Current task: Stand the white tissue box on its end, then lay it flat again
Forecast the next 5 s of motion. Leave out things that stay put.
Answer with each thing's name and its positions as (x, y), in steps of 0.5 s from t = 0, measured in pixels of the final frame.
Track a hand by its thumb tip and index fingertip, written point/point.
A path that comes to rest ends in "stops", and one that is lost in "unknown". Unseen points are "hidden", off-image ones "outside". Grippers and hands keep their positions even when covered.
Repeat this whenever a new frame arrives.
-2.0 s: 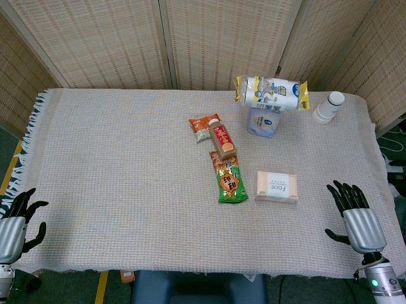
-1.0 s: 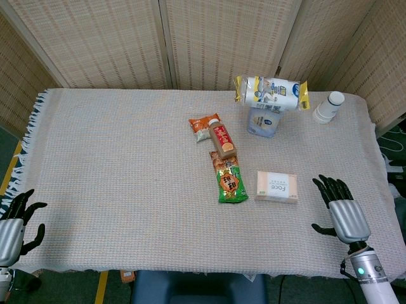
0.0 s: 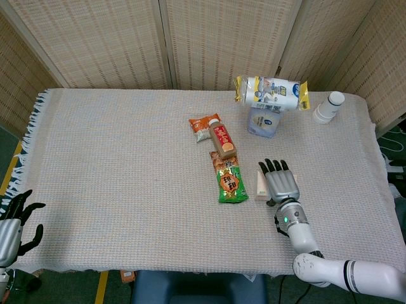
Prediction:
white tissue box: (277, 187) (277, 187) (278, 190) (264, 183) (258, 180) (268, 187) (269, 185) (266, 183) (268, 184) (271, 185) (271, 185)
right robot hand: (267, 203)/(259, 163) (265, 204)/(260, 167) (264, 203)/(261, 174) (254, 195)/(254, 166) (252, 191)/(258, 160) (267, 197)/(271, 164) (268, 195)/(272, 164) (265, 193)/(269, 163) (268, 194)/(272, 165) (269, 197)/(273, 162) (271, 198)/(275, 156)

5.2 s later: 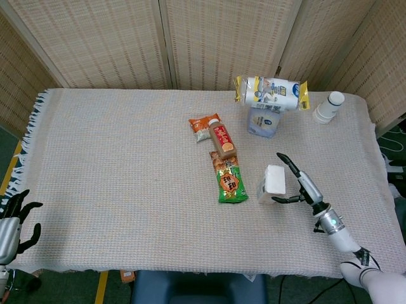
white tissue box: (271, 185) (271, 185) (271, 185) (271, 185) (271, 185) (271, 185) (271, 183) (255, 172) (262, 171) (264, 175) (265, 180)
right robot hand: (272, 198)/(277, 154) (270, 199)/(278, 151) (273, 195)/(265, 151) (269, 199)/(257, 155) (277, 196)/(268, 153) (275, 196)/(268, 163) (275, 193)/(270, 163) (264, 183)/(265, 153) (274, 183)/(276, 153) (277, 187)/(280, 157) (279, 191)/(281, 163)

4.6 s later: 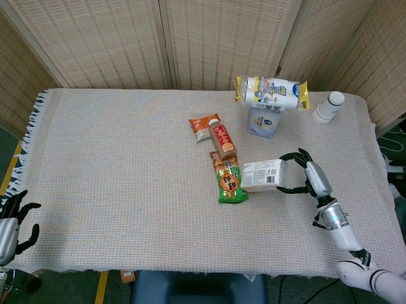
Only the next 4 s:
white tissue box: (264, 175) (266, 181) (269, 186) (277, 192) (283, 192) stops
left robot hand: (37, 224)/(41, 205) (37, 225)/(41, 206) (38, 225)/(42, 206) (39, 225)/(43, 207) (40, 225)/(45, 207) (40, 225)/(44, 206) (40, 225)/(44, 206) (39, 225)/(44, 206) (45, 227)/(49, 208)
right robot hand: (277, 187)/(280, 158) (280, 192)/(281, 164) (284, 197)/(283, 169) (292, 204)/(288, 176) (296, 205)/(292, 175) (298, 204)/(293, 172) (301, 204)/(296, 165) (308, 207)/(304, 167) (315, 220)/(322, 174)

